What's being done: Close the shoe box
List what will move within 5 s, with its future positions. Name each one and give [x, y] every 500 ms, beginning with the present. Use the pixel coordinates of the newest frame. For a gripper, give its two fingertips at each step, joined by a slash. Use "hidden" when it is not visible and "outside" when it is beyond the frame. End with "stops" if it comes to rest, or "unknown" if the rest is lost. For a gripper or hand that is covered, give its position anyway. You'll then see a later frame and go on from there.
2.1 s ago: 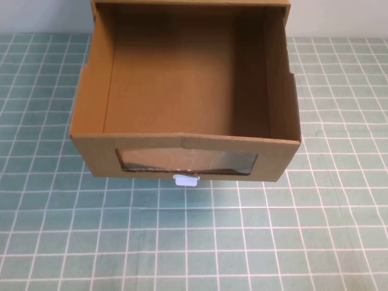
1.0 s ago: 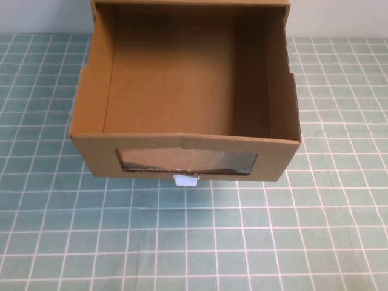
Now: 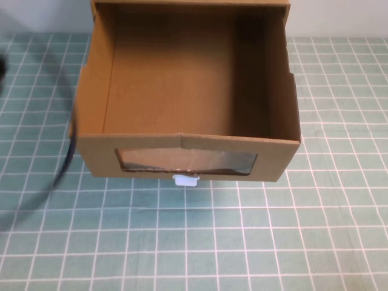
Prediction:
brown cardboard shoe box drawer: [187, 94] [187, 94] [187, 94] [187, 94] [187, 94] [187, 94] [191, 89] [192, 73] [191, 64] [191, 58] [191, 52]
right gripper: outside outside outside outside outside [252, 189]/[249, 178] [195, 153]/[193, 141] [195, 96]/[194, 84] [189, 71]/[189, 54] [188, 55]/[189, 39] [188, 42]/[189, 26]

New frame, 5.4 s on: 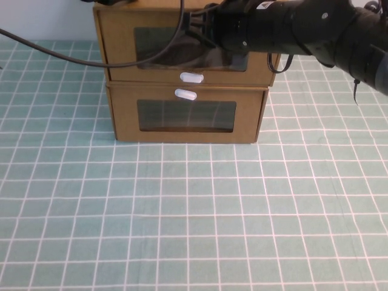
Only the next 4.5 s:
left gripper: [130, 1]/[130, 1] outside outside outside [1, 243]/[1, 243] [3, 243]/[3, 243] [3, 244]/[3, 244] [3, 244]/[3, 244] [3, 244]/[3, 244] outside
right gripper: [187, 31]/[189, 16] outside outside outside [381, 258]/[386, 247] [376, 268]/[381, 256] outside outside outside outside

